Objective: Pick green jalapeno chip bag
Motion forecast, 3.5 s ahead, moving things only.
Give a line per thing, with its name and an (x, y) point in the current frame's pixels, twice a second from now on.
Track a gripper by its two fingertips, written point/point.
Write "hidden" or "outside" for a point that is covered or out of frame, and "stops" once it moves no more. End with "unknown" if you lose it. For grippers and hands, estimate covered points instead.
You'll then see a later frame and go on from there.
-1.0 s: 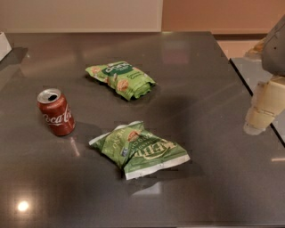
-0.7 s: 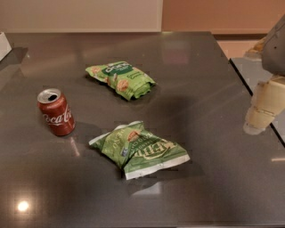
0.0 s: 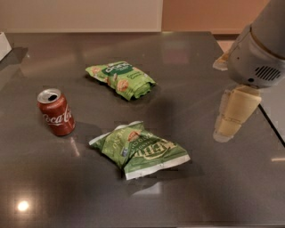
green jalapeno chip bag: (138, 149) (138, 149) (138, 149) (138, 149) (135, 145) (140, 135) (157, 106) (170, 83)
robot gripper: (221, 138)/(216, 66) (189, 153)/(189, 83) (164, 167)/(169, 99) (151, 172)/(155, 113) (142, 167)/(146, 135) (145, 150)/(147, 139) (161, 117)/(162, 108) (175, 90)/(175, 82)

